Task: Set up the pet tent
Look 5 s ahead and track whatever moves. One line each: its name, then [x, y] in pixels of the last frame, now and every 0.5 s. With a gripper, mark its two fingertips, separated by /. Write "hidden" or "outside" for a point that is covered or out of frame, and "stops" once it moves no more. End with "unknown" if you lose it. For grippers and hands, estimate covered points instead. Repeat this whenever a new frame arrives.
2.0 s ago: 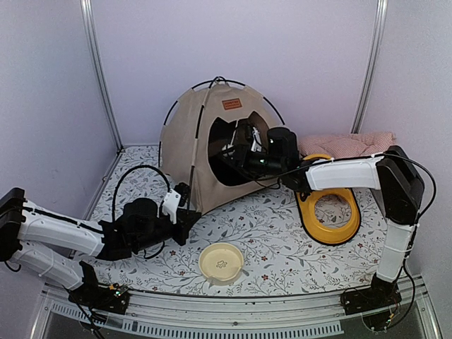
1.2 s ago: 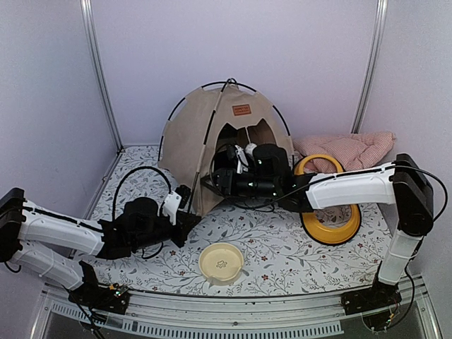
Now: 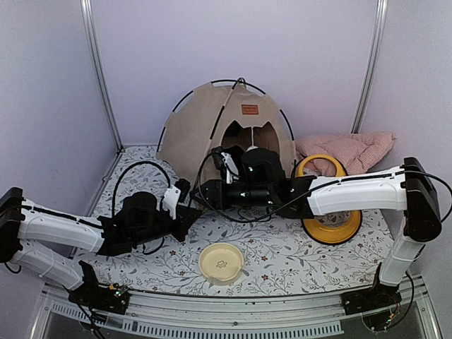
beige pet tent: [227, 147] [227, 146] [228, 143] [232, 138] [232, 138] [232, 137] [232, 137] [232, 136] [230, 137] [227, 140] [222, 149]
robot's left gripper: [200, 212]/[200, 212] [200, 212]/[201, 212] [200, 205]/[200, 205] [201, 196]/[201, 197] [200, 196]/[201, 196] [200, 195]/[200, 195] [201, 192]/[201, 192] [202, 192]/[202, 192] [201, 192]/[202, 192] [192, 180]/[199, 185] [170, 157]/[184, 163]
robot's right gripper: [190, 197]/[199, 197] [190, 194]/[191, 194] [196, 179]/[196, 179] [204, 167]/[205, 167] [205, 167]/[206, 167] [206, 167]/[207, 168] [207, 166]/[207, 166] [208, 169]/[209, 169] [205, 172]/[206, 172] [201, 182]/[202, 182] [192, 186]/[207, 185]

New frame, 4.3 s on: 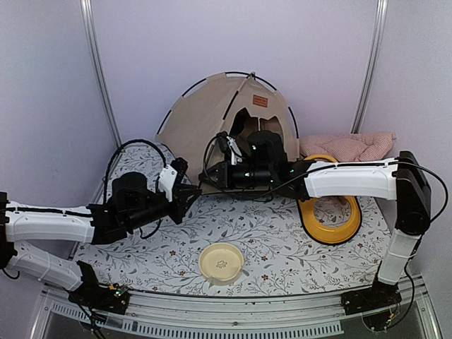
beige pet tent: [228, 138] [225, 144] [216, 159] [213, 162] [193, 158] [182, 160] [175, 162] stops
robot's left gripper: [198, 189]/[201, 192] [173, 164]/[185, 171] [170, 150]/[185, 153] [170, 141]/[177, 142] [149, 134]/[150, 134] [135, 137]/[136, 137] [114, 129]/[136, 134] [118, 113]/[141, 118] [160, 118]/[181, 127] [189, 147]/[210, 156] [195, 149]/[215, 158]
robot's right gripper: [202, 177]/[202, 177] [193, 185]/[202, 185] [206, 168]/[229, 166] [250, 142]/[272, 144] [266, 139]/[288, 142] [279, 145]/[300, 149] [317, 143]/[337, 152] [340, 146]/[359, 162] [359, 144]/[375, 162] [363, 149]/[379, 166] [359, 149]/[372, 163]

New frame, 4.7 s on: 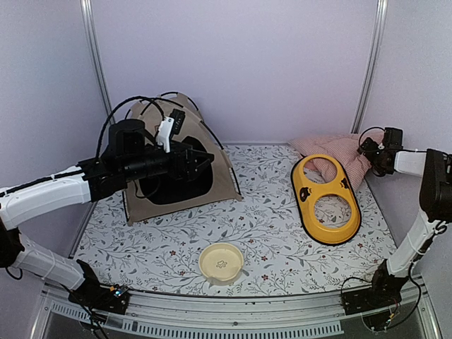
pink checkered cushion: [344, 155] [348, 145] [352, 134] [338, 126] [320, 119] [294, 148] [271, 173] [262, 169] [244, 160] [216, 182] [200, 201]
robot's left gripper: [193, 149]/[213, 158] [191, 145]/[212, 151] [183, 148]/[206, 153] [181, 146]/[204, 151] [186, 148]/[208, 154] [214, 168]/[231, 175] [226, 167]/[242, 172] [202, 168]/[219, 173] [195, 178]/[205, 183] [183, 184]/[184, 184] [171, 197]/[174, 197]
robot's right gripper: [360, 147]/[375, 163] [362, 146]/[365, 149] [365, 115]/[366, 115] [371, 76]/[372, 76] [337, 92]/[338, 92] [308, 119]/[308, 119] [267, 145]/[267, 145] [255, 138]/[255, 137] [251, 131]/[251, 131] [216, 159]/[217, 158] [189, 181]/[190, 181]

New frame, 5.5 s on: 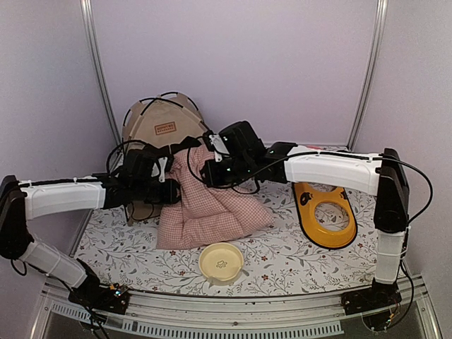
beige pet tent: [175, 162] [175, 162] [174, 160] [174, 159] [176, 159] [183, 160] [192, 160] [193, 161] [193, 161] [195, 162] [200, 163]
pink checkered cushion: [208, 201] [197, 202] [180, 200] [187, 206] [190, 206] [205, 202] [222, 199] [223, 201] [223, 201] [222, 197] [219, 188]
robot's left gripper: [182, 193]/[187, 193] [166, 186]/[182, 185] [143, 167]/[163, 165] [115, 148]/[140, 142] [118, 156]/[140, 153] [147, 161]/[151, 161] [177, 166]/[177, 167] [175, 166]/[176, 166] [174, 168]/[174, 168] [177, 169]/[178, 169] [188, 174]/[188, 174]
robot's right gripper: [198, 179]/[199, 179] [195, 180]/[196, 180] [199, 180]/[200, 180] [205, 181]/[206, 181] [207, 179]/[208, 179] [219, 168]/[220, 168] [215, 170]/[216, 170] [216, 172]/[237, 169] [238, 175]/[262, 170] [253, 204]/[267, 200] [228, 142]/[229, 142]

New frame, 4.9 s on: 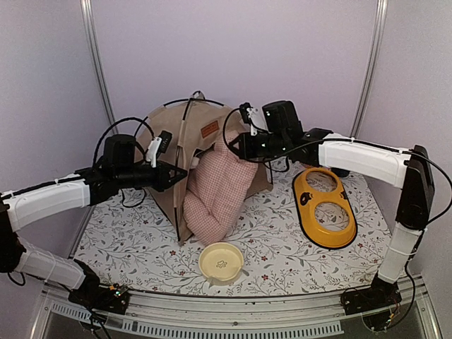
beige pet tent: [199, 162] [201, 163] [202, 163] [203, 162] [203, 162] [204, 163] [210, 166] [208, 165] [207, 165] [210, 164] [216, 169]
pink checkered cushion: [218, 187] [223, 190] [225, 189] [227, 187] [227, 186] [226, 180] [229, 172] [225, 178] [223, 180] [225, 181] [227, 189]
robot's right gripper: [230, 147]/[231, 147] [231, 163]/[246, 164] [245, 159]/[273, 156] [211, 228]/[232, 211] [217, 220]/[224, 215] [220, 201]/[221, 201] [217, 166]/[218, 166] [200, 199]/[201, 199] [195, 205]/[206, 202] [198, 194]/[216, 191] [206, 180]/[229, 174]

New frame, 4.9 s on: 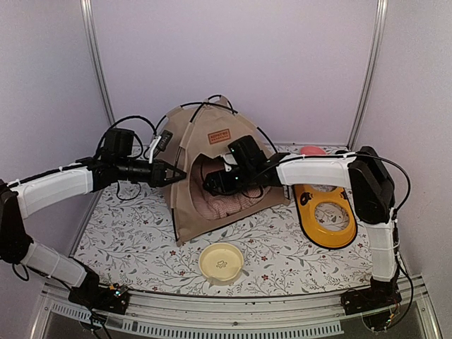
robot's right gripper: [205, 186]/[227, 180] [211, 185]/[235, 179] [222, 185]/[223, 185] [222, 173]/[223, 172] [214, 180]/[234, 171] [211, 177]/[235, 168] [238, 181]/[258, 178] [254, 184]/[273, 183] [250, 179]/[254, 179] [256, 181]/[268, 177] [241, 175]/[262, 168]

